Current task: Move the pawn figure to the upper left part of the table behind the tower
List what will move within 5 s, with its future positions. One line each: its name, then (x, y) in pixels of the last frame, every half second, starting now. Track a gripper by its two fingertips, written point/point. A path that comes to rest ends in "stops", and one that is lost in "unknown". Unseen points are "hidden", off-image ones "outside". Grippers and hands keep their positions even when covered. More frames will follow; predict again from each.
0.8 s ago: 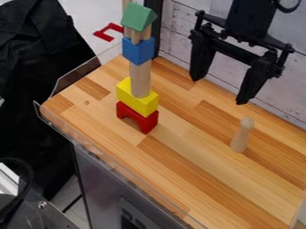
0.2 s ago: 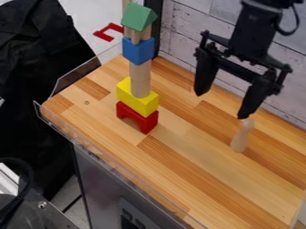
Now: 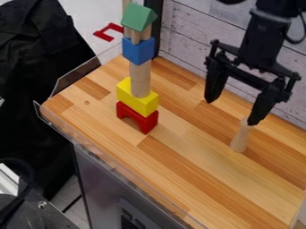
wooden pawn figure: (242, 136) (242, 136) (242, 136) (242, 136) (242, 136) (240, 135) (234, 126) (224, 106) (213, 86) (200, 81) (183, 87)
black robot gripper: (209, 102)/(252, 125) (213, 119)/(253, 140) (213, 130)/(252, 150) (218, 124)/(256, 142) (219, 121)/(259, 138) (225, 129)/(250, 139) (224, 126)/(241, 132) (213, 105)/(229, 110) (202, 85)/(217, 89) (189, 79)/(204, 83) (174, 85)/(188, 89)

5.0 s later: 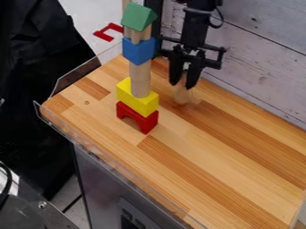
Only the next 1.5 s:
black robot gripper: (174, 85)/(188, 89) (170, 83)/(187, 87) (173, 75)/(199, 83) (176, 68)/(211, 78)

